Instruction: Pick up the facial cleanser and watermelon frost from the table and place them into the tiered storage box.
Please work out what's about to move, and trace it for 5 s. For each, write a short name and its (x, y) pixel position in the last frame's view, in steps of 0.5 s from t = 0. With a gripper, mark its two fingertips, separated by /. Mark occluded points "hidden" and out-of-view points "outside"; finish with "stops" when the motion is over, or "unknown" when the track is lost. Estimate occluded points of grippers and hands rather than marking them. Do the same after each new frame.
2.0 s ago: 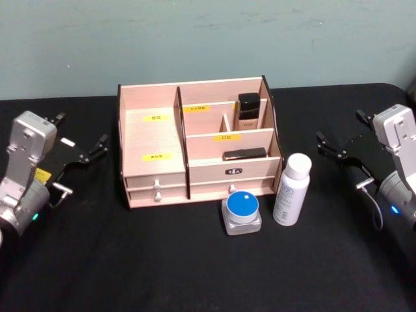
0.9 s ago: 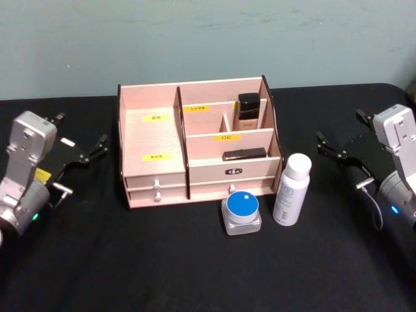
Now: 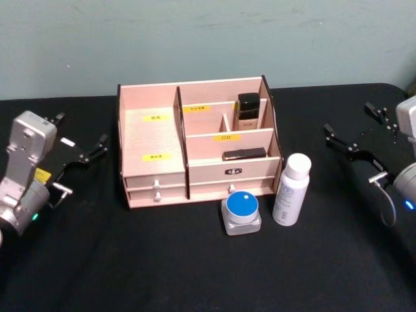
robot's right gripper: (329, 129)/(367, 108) (332, 123)/(372, 99) (322, 146)/(359, 118) (312, 180)/(345, 153) (304, 207)/(334, 183) (291, 205)/(320, 181) (280, 196)/(308, 173) (270, 192)/(298, 169) (265, 191)/(292, 168) (267, 189)/(290, 169) (270, 186)/(287, 172)

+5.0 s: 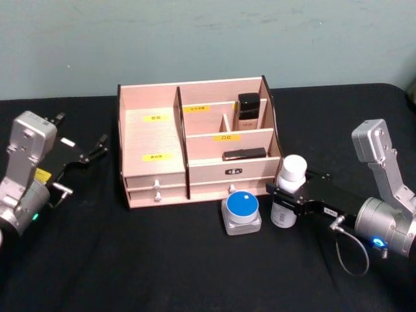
white cleanser bottle: (289, 192) (292, 191) (300, 171) (275, 144) (250, 117) (231, 101) (219, 95) (212, 91) (211, 90) (212, 95) (213, 100)
robot's right gripper: (270, 186)/(287, 172) (274, 185)/(291, 171) (280, 167)/(298, 151) (265, 134)/(283, 118) (230, 108)/(248, 92) (210, 96)/(228, 80) (197, 89)/(215, 74) (191, 87)/(209, 72) (192, 85)/(209, 70) (193, 91)/(211, 77) (194, 95)/(211, 81)

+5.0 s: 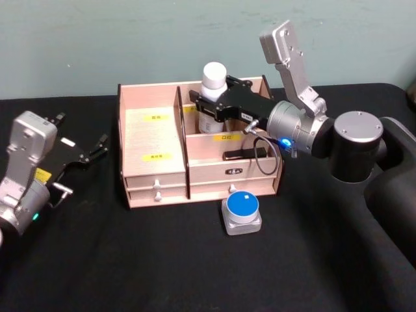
white cleanser bottle: (213, 99) (213, 105) (212, 110) stops
robot's right gripper: (194, 95)/(211, 81) (195, 100)/(212, 87) (195, 107)/(211, 94) (194, 107)/(212, 93) (190, 111)/(217, 89) (206, 113)/(233, 87) (235, 130)/(264, 102) (253, 187)/(282, 160) (251, 214)/(280, 189) (242, 224)/(270, 196) (235, 227)/(262, 198)

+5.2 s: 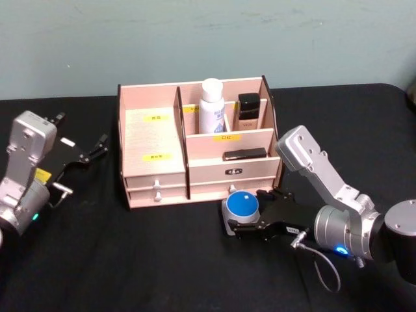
cream jar with blue lid: (241, 213) (241, 213) (241, 213) (241, 213) (241, 213) (241, 214) (240, 214) (238, 212) (225, 202) (190, 181) (163, 156)
robot's right gripper: (234, 225)/(261, 196) (233, 225)/(259, 196) (232, 224)/(259, 195) (232, 223)/(259, 194) (232, 224)/(259, 195) (234, 220)/(255, 197) (235, 219)/(254, 198) (235, 219)/(254, 198) (224, 207)/(242, 183) (185, 190)/(203, 164) (157, 162)/(177, 138)

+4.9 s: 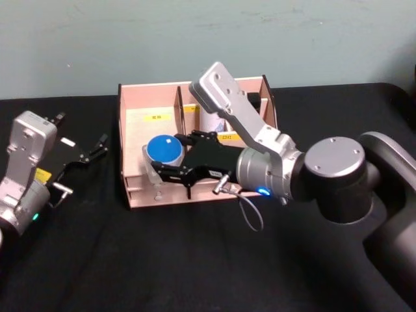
cream jar with blue lid: (164, 159) (159, 143) stops
robot's right gripper: (158, 165)/(178, 141) (153, 147)/(173, 125) (153, 141)/(173, 120) (154, 144)/(174, 123) (154, 146)/(176, 123) (151, 148)/(180, 119) (151, 136)/(181, 105) (164, 116)/(198, 84) (211, 90)/(250, 62) (290, 71)/(335, 51) (312, 107)/(354, 93)

